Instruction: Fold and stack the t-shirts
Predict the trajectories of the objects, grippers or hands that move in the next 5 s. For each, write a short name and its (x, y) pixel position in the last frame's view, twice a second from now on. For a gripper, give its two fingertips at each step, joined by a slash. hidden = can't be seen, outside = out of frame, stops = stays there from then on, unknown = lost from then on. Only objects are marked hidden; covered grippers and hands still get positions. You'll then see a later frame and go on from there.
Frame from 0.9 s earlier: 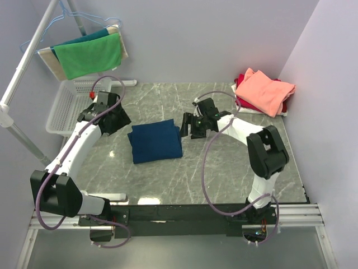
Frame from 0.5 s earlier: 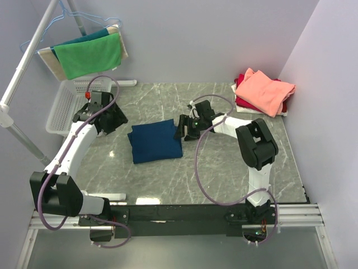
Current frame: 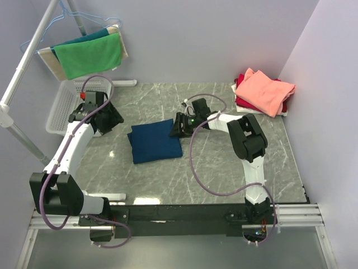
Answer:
folded navy t-shirt: (156, 141) (152, 143) (164, 140) (199, 131) (228, 128) (252, 132) (262, 132) (268, 129) (270, 129) stops
robot's left gripper: (112, 129)/(122, 121) (110, 129)/(120, 121) (109, 129)/(120, 122) (111, 129)/(121, 121) (111, 127)/(122, 120) (114, 127)/(123, 120) (116, 125)/(125, 118) (118, 122)/(127, 115) (118, 121)/(127, 114) (118, 127)/(127, 120) (118, 126)/(127, 119)
robot's right gripper: (168, 136)/(175, 138) (168, 141)/(168, 141) (182, 139)/(182, 139) (217, 134)/(217, 134) (247, 134)/(247, 134) (274, 142)/(274, 142) (282, 133)/(282, 133) (281, 124)/(291, 127) (276, 116)/(288, 120) (252, 129)/(260, 131) (252, 133)/(257, 134)

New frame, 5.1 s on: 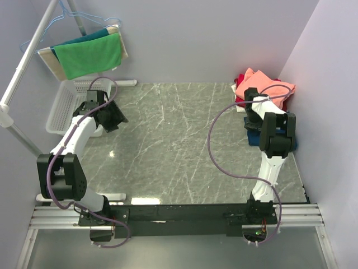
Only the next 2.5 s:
robot's left gripper: (118, 127)/(127, 120) (118, 126)/(127, 119) (124, 129)/(135, 122) (130, 131)/(147, 124) stops
robot's right gripper: (252, 133)/(259, 135) (244, 111)/(254, 114) (231, 116)/(243, 120) (221, 122)/(239, 124) (220, 117)/(239, 120) (219, 114)/(238, 116)

